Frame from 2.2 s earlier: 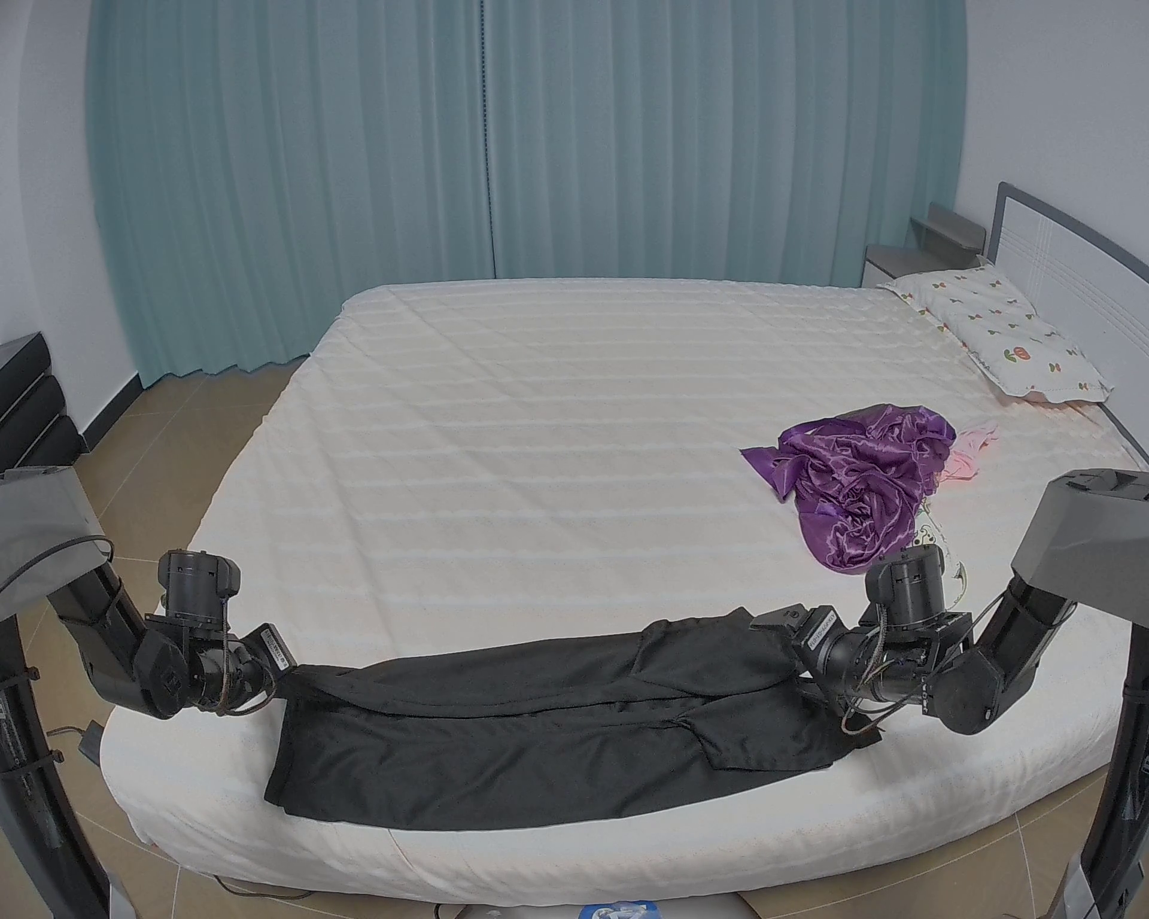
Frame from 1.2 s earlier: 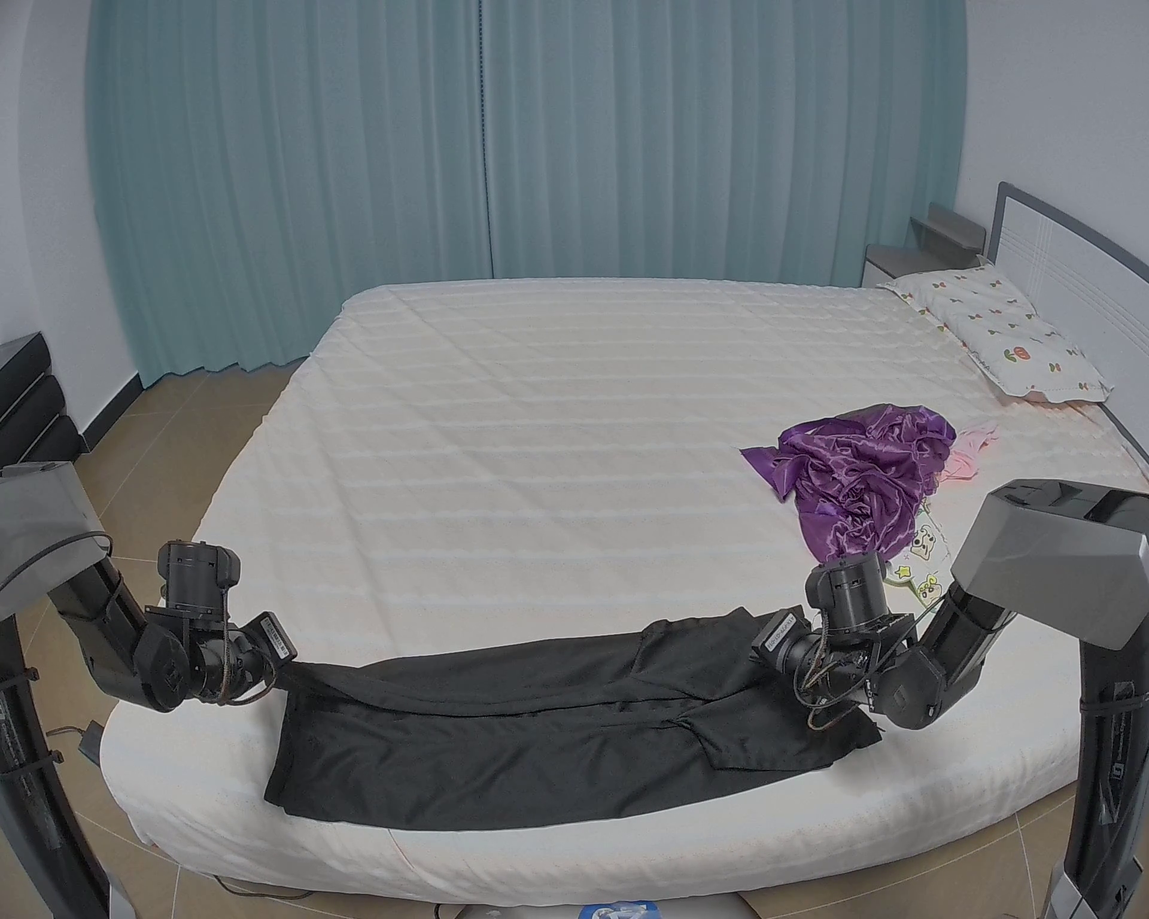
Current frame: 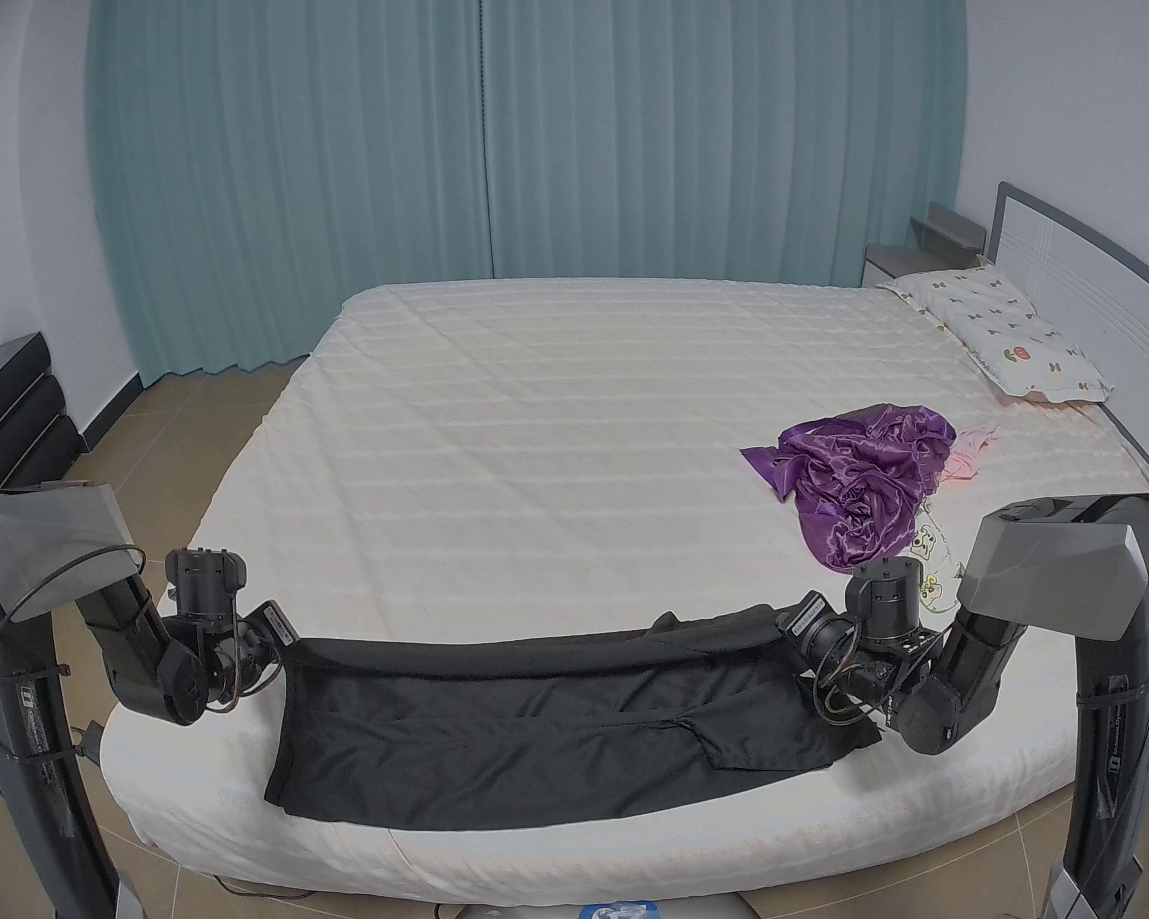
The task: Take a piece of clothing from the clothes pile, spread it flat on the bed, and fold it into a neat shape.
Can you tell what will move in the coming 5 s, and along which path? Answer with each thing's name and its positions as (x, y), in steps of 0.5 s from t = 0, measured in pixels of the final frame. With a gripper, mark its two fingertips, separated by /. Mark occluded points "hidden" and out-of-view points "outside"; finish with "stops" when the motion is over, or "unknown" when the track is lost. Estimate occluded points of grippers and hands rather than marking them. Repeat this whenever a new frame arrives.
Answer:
robot's left gripper: (274, 640)/(278, 638) (286, 700)/(290, 698) (288, 716)/(292, 714) (256, 726)/(319, 696) (253, 730)/(317, 715) (262, 745)/(328, 748) (287, 769)/(291, 769) (274, 777)/(289, 778) (230, 747)/(295, 744) (257, 685)/(311, 652) (286, 652)/(337, 611)
robot's right gripper: (784, 617)/(786, 620) (784, 647)/(787, 650) (785, 654)/(790, 659) (774, 629)/(823, 673) (792, 622)/(838, 668) (786, 630)/(833, 675) (785, 633)/(832, 678) stops

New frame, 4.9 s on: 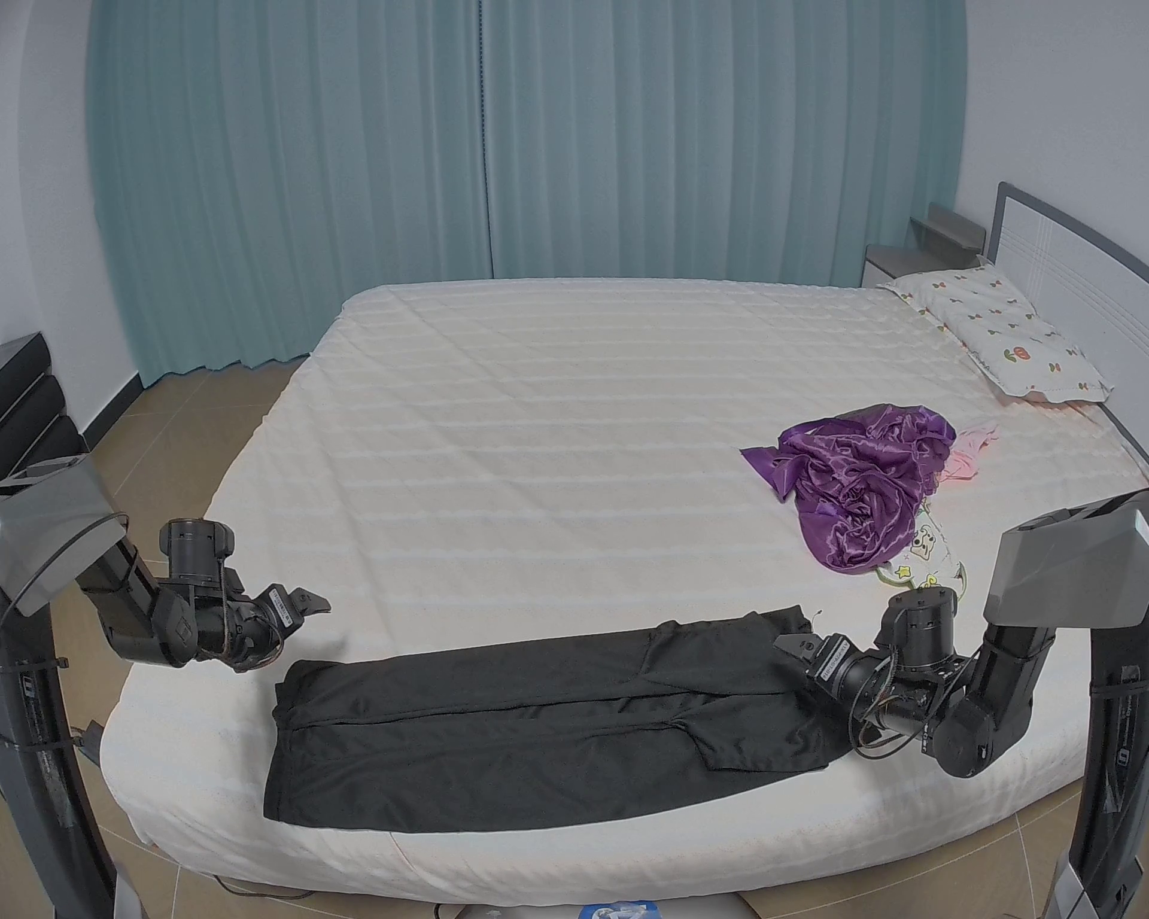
black trousers: (560, 725) (560, 725) (560, 725) (560, 725) (560, 725) (560, 725) (560, 725) (559, 724) (558, 723) (558, 723) (557, 702)
robot's left gripper: (281, 647)/(332, 607) (302, 657)/(326, 639) (298, 654)/(301, 651) (288, 644)/(291, 641) (277, 663)/(319, 614) (291, 664)/(339, 626) (308, 653)/(311, 651) (290, 644)/(293, 641) (280, 650)/(294, 637) (264, 654)/(309, 605) (269, 667)/(317, 622)

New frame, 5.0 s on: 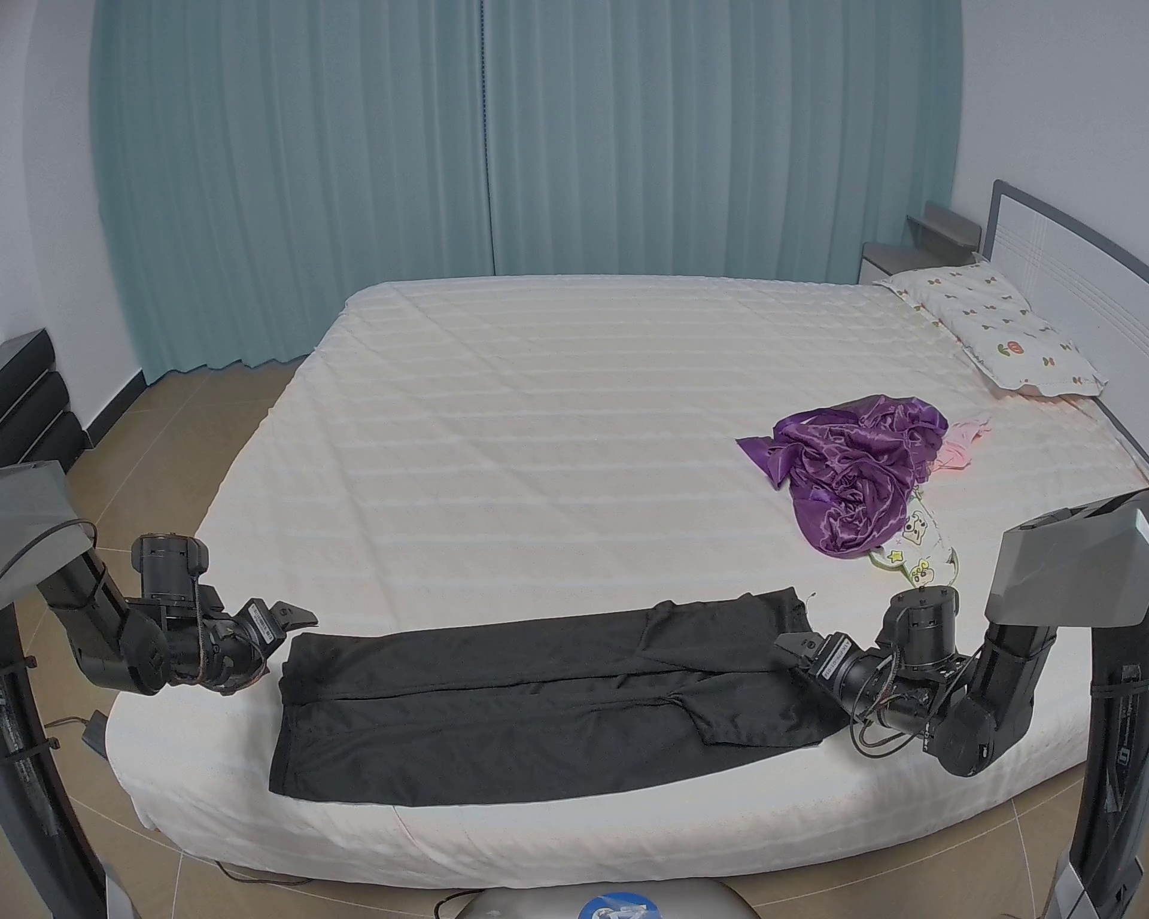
black trousers: (557, 702) (557, 696) (557, 696) (557, 695) (557, 686) (557, 677) (557, 671) stops
robot's left gripper: (269, 667)/(317, 622) (292, 681)/(347, 652) (330, 682)/(335, 680) (324, 675)/(328, 673) (320, 672)/(324, 670) (320, 665)/(324, 663) (328, 644)/(333, 642) (343, 633)/(348, 631) (311, 630)/(317, 627) (274, 659)/(327, 622) (266, 690)/(322, 649)

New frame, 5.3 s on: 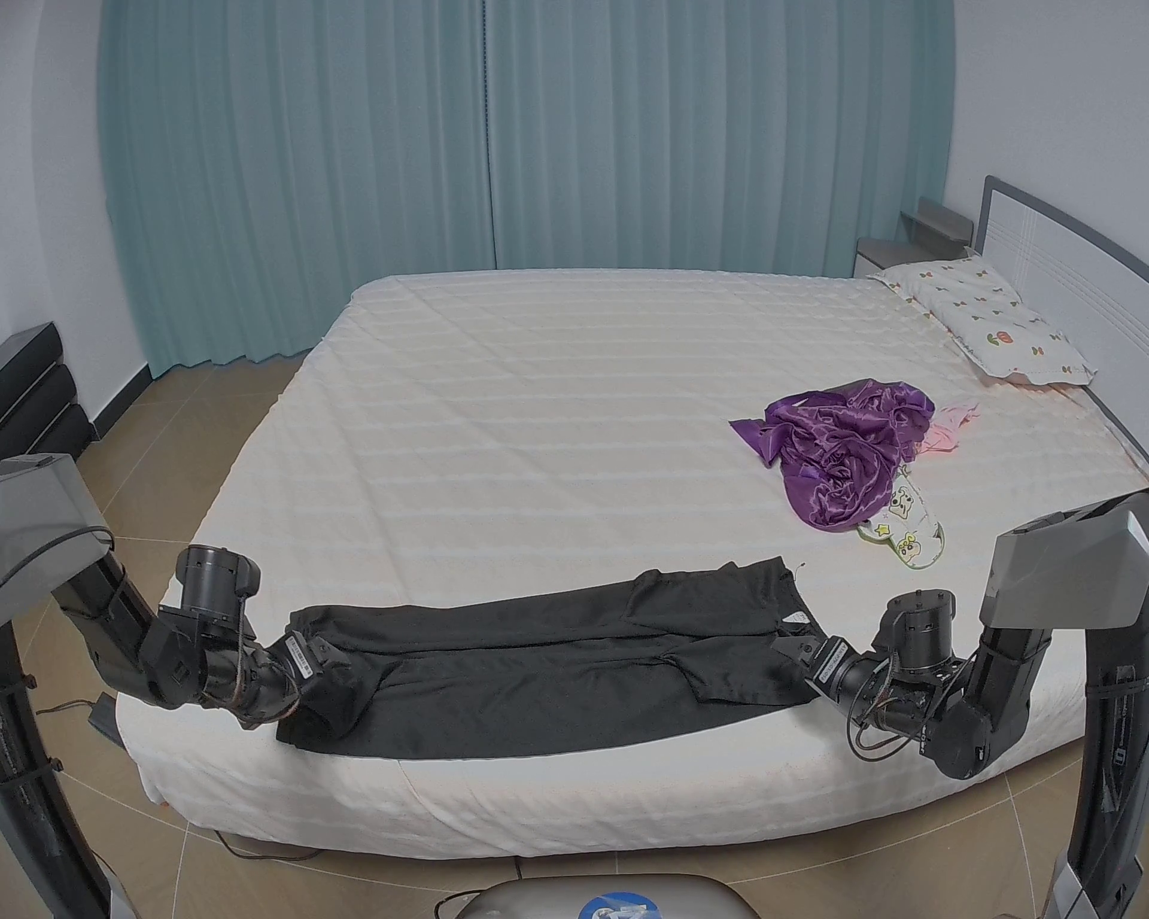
robot's left gripper: (291, 711)/(351, 666) (311, 733)/(370, 685) (344, 704)/(347, 701) (317, 655)/(320, 652) (292, 652)/(295, 648) (281, 679)/(307, 640) (261, 681)/(314, 633) (268, 680)/(327, 642) (283, 671)/(343, 639) (300, 663)/(362, 636) (334, 660)/(338, 658)

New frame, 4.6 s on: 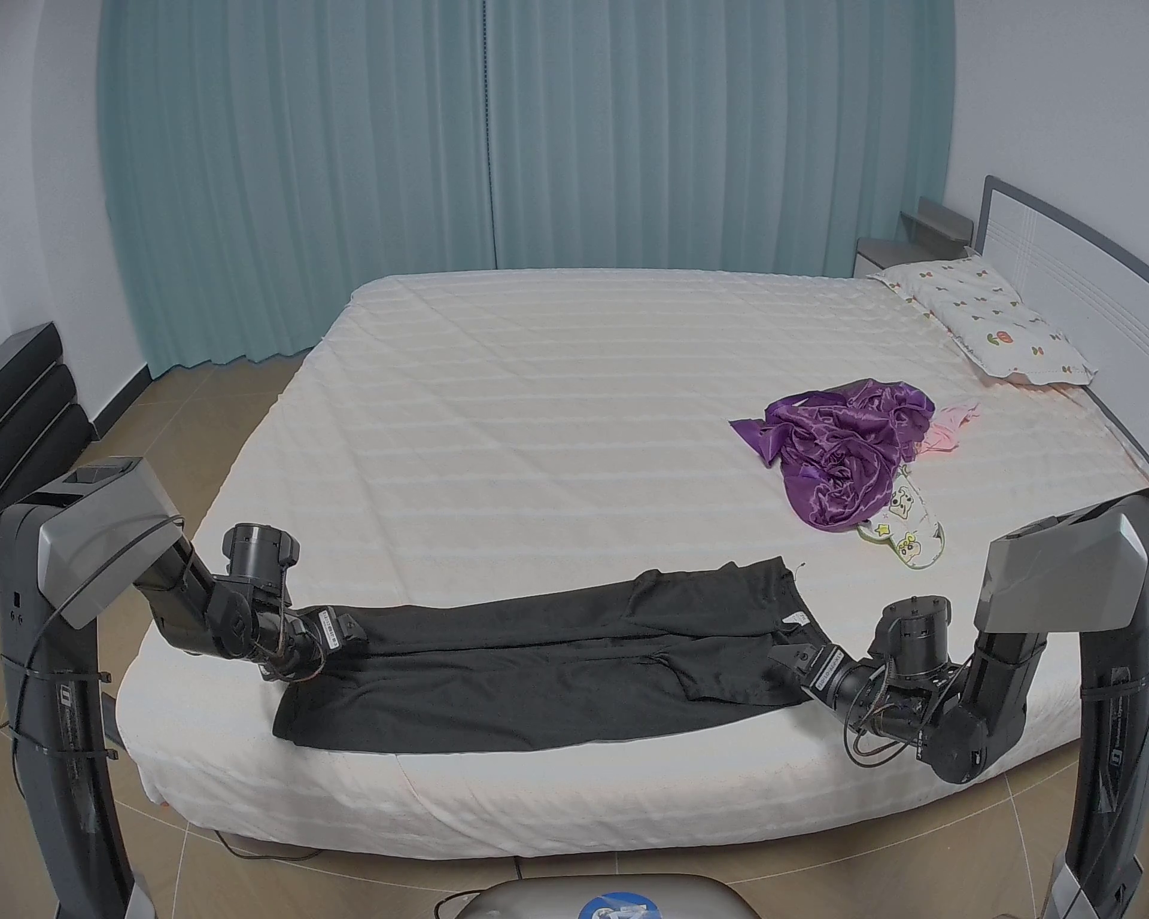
black trousers: (551, 664) (551, 663) (551, 662) (557, 646) (560, 639) (564, 633) (569, 628) (557, 625) (519, 621) (474, 620) (455, 620)
robot's left gripper: (303, 665)/(364, 639) (333, 662)/(337, 660) (326, 653)/(330, 650) (324, 648)/(328, 646) (335, 625)/(340, 622) (365, 614)/(370, 611) (388, 604)/(393, 601) (405, 600)/(411, 597) (451, 578)/(456, 575) (490, 568)/(496, 565) (478, 576)/(514, 546)

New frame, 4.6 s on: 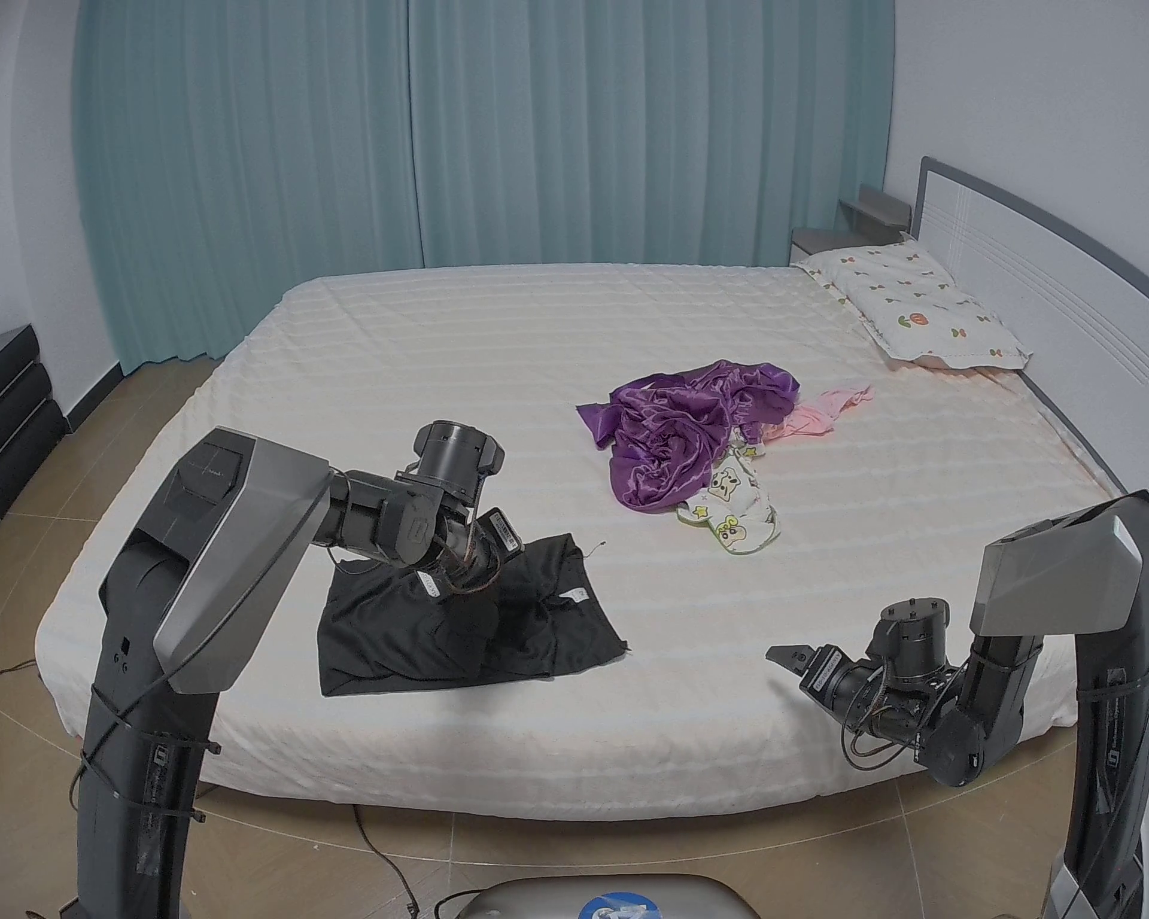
black trousers: (465, 619) (453, 620) (443, 621) (440, 642) (436, 662) (445, 687) (496, 699) (576, 702) (643, 708) stops
robot's left gripper: (493, 568)/(498, 564) (471, 579)/(523, 531) (427, 546)/(473, 478) (351, 605)/(389, 532) (308, 619)/(332, 540) (305, 628)/(332, 551) (298, 626)/(324, 549) (299, 631)/(324, 554) (299, 635)/(325, 559) stops
robot's right gripper: (773, 648)/(819, 690) (772, 648)/(819, 690) (772, 649)/(819, 691) (770, 648)/(818, 690) (745, 630)/(795, 670) (704, 639)/(763, 672) (683, 623)/(746, 653) (641, 609)/(714, 626) (641, 634)/(720, 609) (710, 614)/(716, 613) (764, 615)/(768, 616)

